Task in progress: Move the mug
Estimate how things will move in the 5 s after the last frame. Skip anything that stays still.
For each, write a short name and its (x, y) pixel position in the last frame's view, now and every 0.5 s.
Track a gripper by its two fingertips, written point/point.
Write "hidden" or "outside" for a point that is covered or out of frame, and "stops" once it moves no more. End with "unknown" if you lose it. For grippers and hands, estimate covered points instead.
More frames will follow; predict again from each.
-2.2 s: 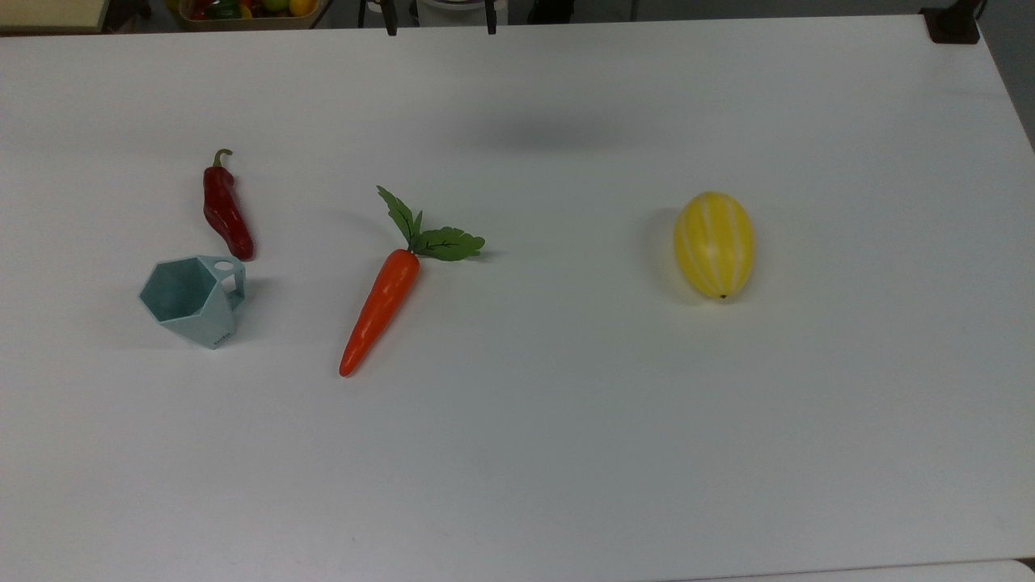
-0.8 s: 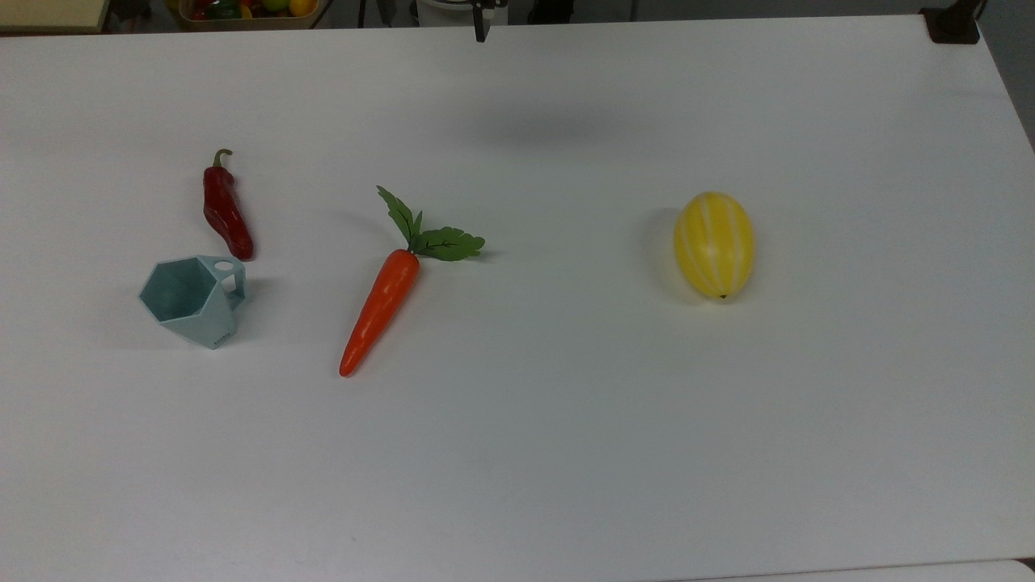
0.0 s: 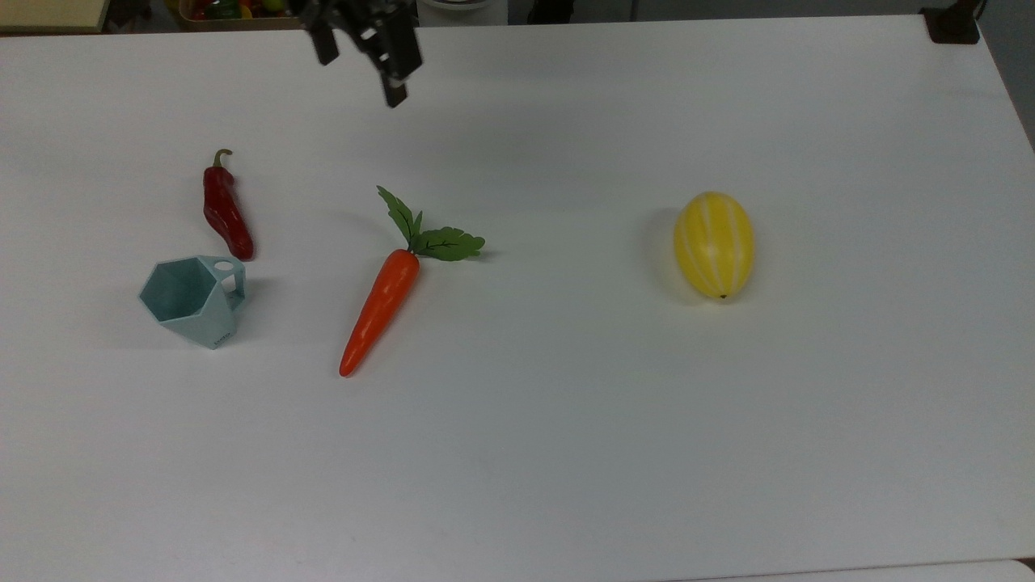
light blue hexagonal mug: (194, 301) (194, 301) (194, 301) (194, 301) (194, 301) (194, 301) (194, 301) (194, 301) (189, 302) (175, 307) (173, 307)
gripper: (333, 62)/(395, 98) (262, 125)/(308, 168) (224, 171)/(251, 209) (232, 215)/(254, 248) (239, 246)/(260, 277) (226, 247)/(248, 279) (229, 265)/(251, 297) (229, 270)/(250, 298) (225, 279)/(246, 305) (229, 288)/(239, 300) (228, 288)/(237, 300)

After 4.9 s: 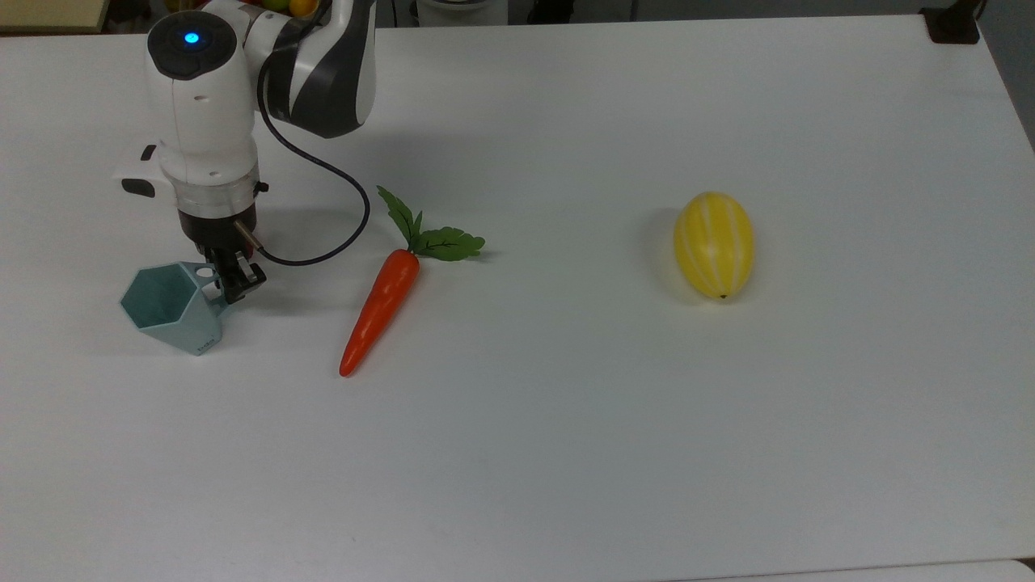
light blue hexagonal mug: (175, 307) (157, 298) (160, 264) (203, 210) (315, 154) (406, 112) (433, 121) (447, 140) (454, 144) stops
gripper: (229, 288)/(238, 300) (219, 285)/(228, 297) (197, 260)/(207, 272) (257, 194)/(271, 205) (345, 125)/(364, 131) (403, 83)/(422, 83) (422, 95)/(439, 93) (434, 120)/(450, 118) (441, 122)/(460, 120) (422, 119)/(478, 113) (431, 98)/(500, 95)

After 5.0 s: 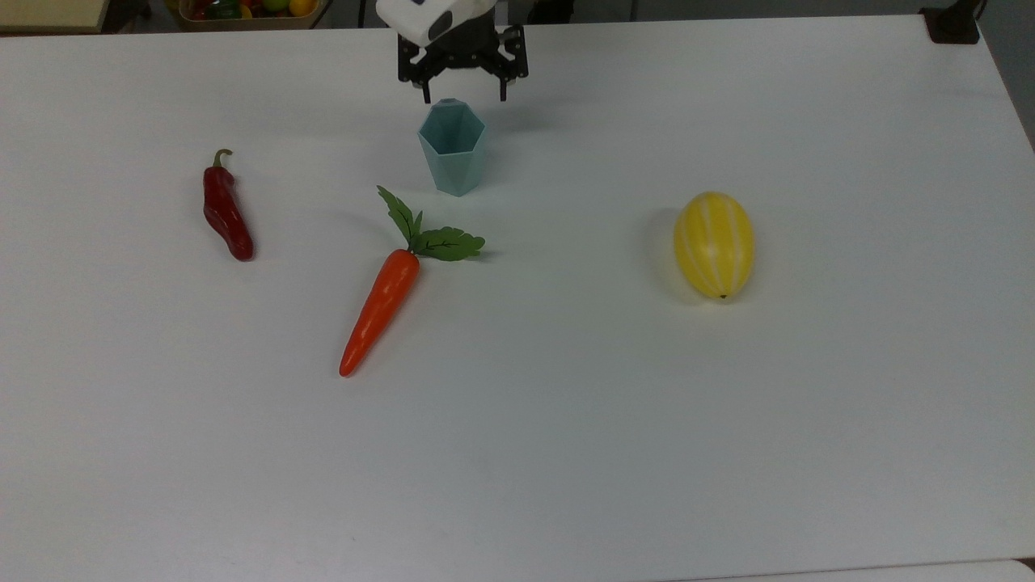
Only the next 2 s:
gripper: (431, 98)/(500, 95) (428, 36)/(509, 44) outside outside outside

